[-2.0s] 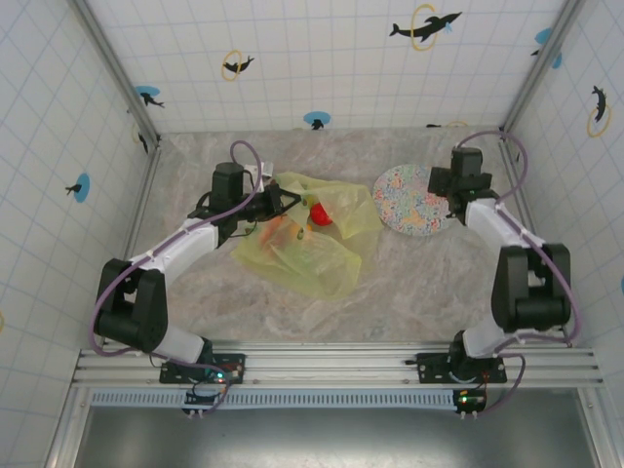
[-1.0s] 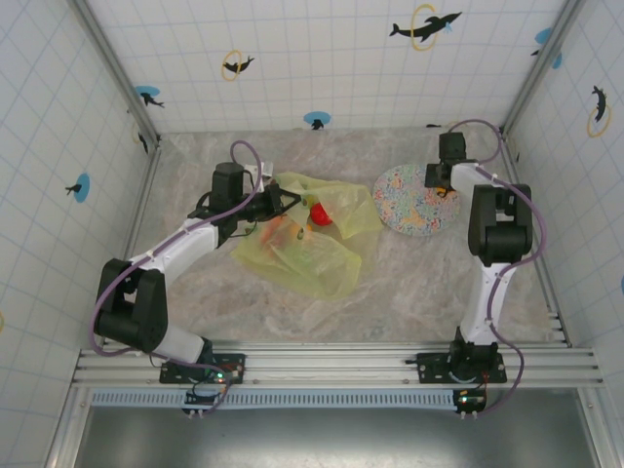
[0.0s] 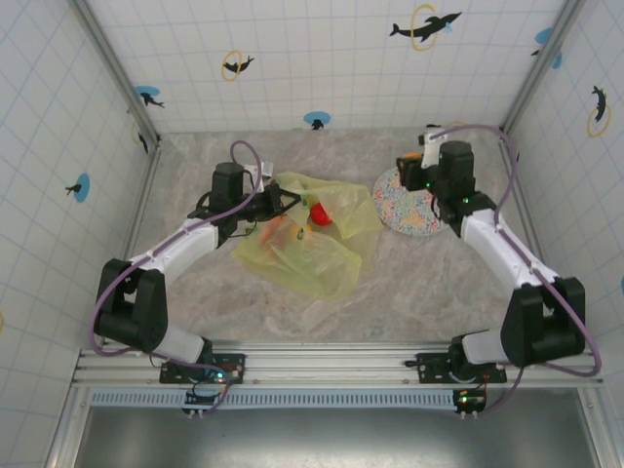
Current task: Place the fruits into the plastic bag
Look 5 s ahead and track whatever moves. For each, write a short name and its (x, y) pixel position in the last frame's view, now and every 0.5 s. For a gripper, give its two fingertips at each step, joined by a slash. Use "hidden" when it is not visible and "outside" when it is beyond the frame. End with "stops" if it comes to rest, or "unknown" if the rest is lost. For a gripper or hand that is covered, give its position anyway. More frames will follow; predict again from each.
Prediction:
orange fruit: (412, 160) (378, 239) (358, 238) (340, 232) (325, 228) stops
robot's right gripper: (399, 160)/(420, 157) (363, 244)/(378, 232) (343, 262)/(355, 249) (316, 245)/(329, 232) (311, 233)/(330, 221) (312, 230)/(333, 216) (328, 250)/(345, 235) (360, 250)/(380, 244) (356, 255)/(372, 257) (351, 252)/(359, 254) (355, 252)/(356, 252)

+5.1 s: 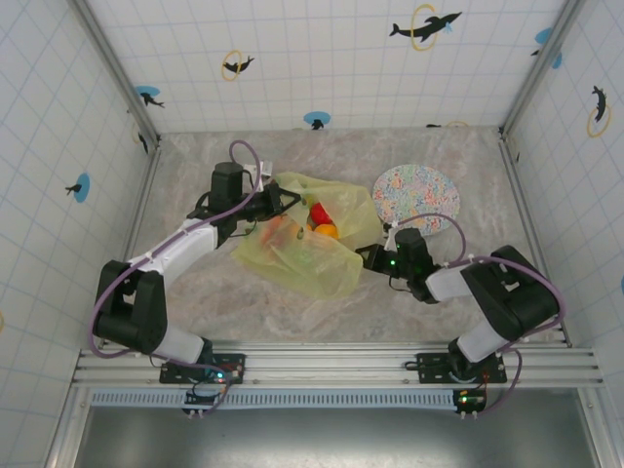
yellow plastic bag: (311, 234) (315, 229) (321, 191) (316, 208) (316, 202) (318, 208) (323, 211) stops
red fruit: (321, 214) (328, 211) (343, 176) (336, 198) (331, 199) (331, 202) stops
green pear: (309, 202) (311, 208) (331, 197) (323, 209) stops
robot's left gripper: (300, 198)/(300, 198) (296, 192)/(296, 192) (277, 161)/(277, 161) (273, 170)/(273, 170) (272, 176)/(272, 176) (265, 185)/(271, 179) (232, 172)/(252, 163) (187, 227)/(215, 208) (177, 249)/(210, 237) (174, 250)/(207, 240) (184, 247)/(216, 240)
robot's right gripper: (356, 251)/(356, 251) (351, 226)/(351, 226) (346, 183)/(346, 183) (349, 201)/(349, 201) (353, 186)/(354, 186) (357, 189)/(370, 187) (395, 164)/(422, 163) (437, 212)/(475, 218) (446, 250)/(482, 259) (443, 245)/(478, 254) (437, 237)/(471, 244)

